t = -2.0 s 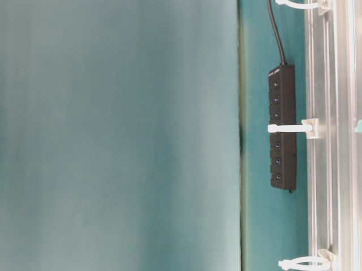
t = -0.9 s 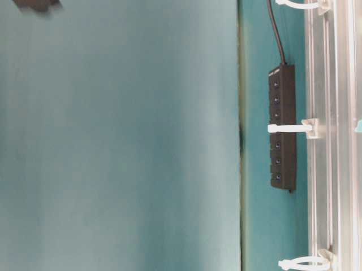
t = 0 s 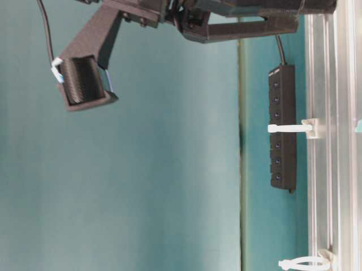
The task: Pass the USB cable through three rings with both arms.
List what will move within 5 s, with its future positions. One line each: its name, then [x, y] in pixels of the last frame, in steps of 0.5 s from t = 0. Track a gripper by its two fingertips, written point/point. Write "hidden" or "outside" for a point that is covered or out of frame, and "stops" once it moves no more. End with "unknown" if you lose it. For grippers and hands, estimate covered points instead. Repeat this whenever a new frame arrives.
right gripper: [335, 7]/[298, 24] [357, 24]/[311, 43] [361, 44]/[345, 56] outside outside outside outside outside outside outside outside

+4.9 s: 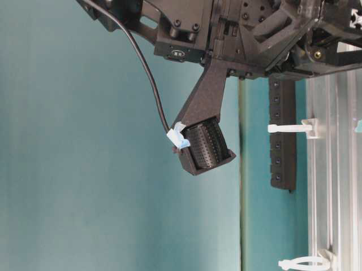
black USB cable: hidden [351, 54] [304, 23] [267, 7] hidden hidden hidden hidden hidden [300, 11] [300, 11]

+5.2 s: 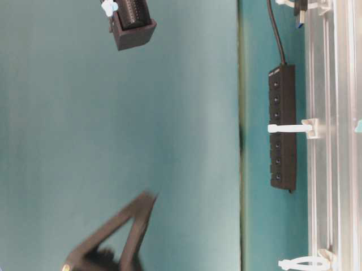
left gripper: [154, 195]/[149, 193] [173, 151]/[168, 150] [193, 133]/[188, 131] [203, 126]/[199, 124] [251, 76]/[252, 87] [290, 44]/[286, 55] [307, 26]/[298, 39] [315, 16]/[304, 27] [319, 10]/[307, 21] [314, 14]/[307, 18] [314, 18]/[309, 19]

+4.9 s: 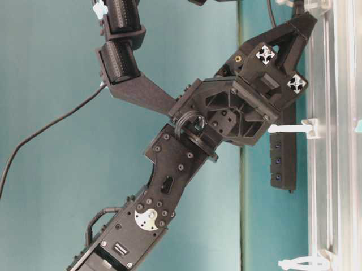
black USB cable: [299, 17] [302, 21] [291, 29] [286, 43] [269, 44] [268, 43] [272, 44] [277, 48] [281, 55] [280, 58] [282, 59]
right gripper: outside outside [294, 0]/[275, 2] [284, 6]/[253, 24] [297, 30]/[266, 46] [276, 50]/[274, 52] [279, 53]/[277, 55] [284, 60]/[281, 61] [286, 73]/[284, 74] [284, 81]/[282, 83] [289, 80]/[287, 81]
left gripper: [313, 16]/[308, 18] [317, 25]/[312, 26] [304, 40]/[300, 40] [296, 64]/[292, 64] [275, 62]/[272, 62] [273, 64]/[269, 63] [267, 69]/[268, 71] [254, 84]/[257, 89] [226, 149]/[213, 149] [221, 164]/[204, 162] [221, 166]/[205, 164]

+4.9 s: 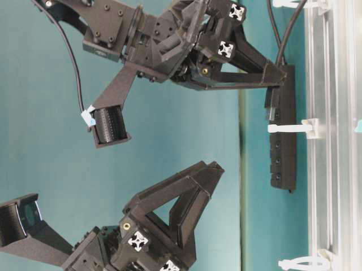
black USB cable: [280, 59] [292, 61] [298, 71] [297, 73] [296, 75] [295, 76] [295, 76] stops
right gripper: [286, 79]/[284, 81] [300, 82]/[298, 84] [304, 102]/[302, 104] [303, 108]/[301, 110] [302, 113]/[299, 116] [301, 116]/[299, 118] [301, 117]/[299, 119] [301, 118]/[299, 120] [301, 118]/[299, 121] [301, 119]/[299, 121] [304, 113]/[297, 115]
left gripper: [220, 165]/[204, 163] [223, 172]/[206, 168] [228, 198]/[213, 194] [259, 180]/[242, 178] [289, 161]/[272, 162] [300, 153]/[284, 155] [295, 149]/[278, 152] [292, 144]/[274, 147] [298, 142]/[289, 144] [301, 140]/[296, 142] [300, 143]/[296, 143]

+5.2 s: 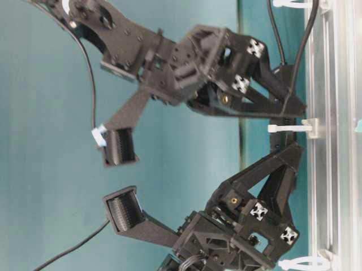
black USB cable: [295, 80] [298, 90] [297, 99] [296, 104] [295, 106] [295, 106] [295, 106] [297, 108] [299, 110] [302, 118] [305, 126]
right gripper: [306, 110]/[296, 112] [278, 113]/[266, 113] [265, 138]/[248, 134] [264, 143]/[245, 139] [283, 153]/[266, 149] [273, 181]/[267, 180] [272, 183]/[270, 183] [283, 184]/[280, 184] [293, 185]/[290, 185] [306, 200]/[303, 201] [319, 216]/[316, 217]
left gripper: [300, 145]/[296, 145] [304, 161]/[300, 161] [294, 180]/[290, 179] [287, 187]/[283, 187] [266, 194]/[262, 193] [266, 194]/[262, 193] [263, 197]/[253, 196] [232, 229]/[231, 233] [201, 261]/[209, 270] outside outside

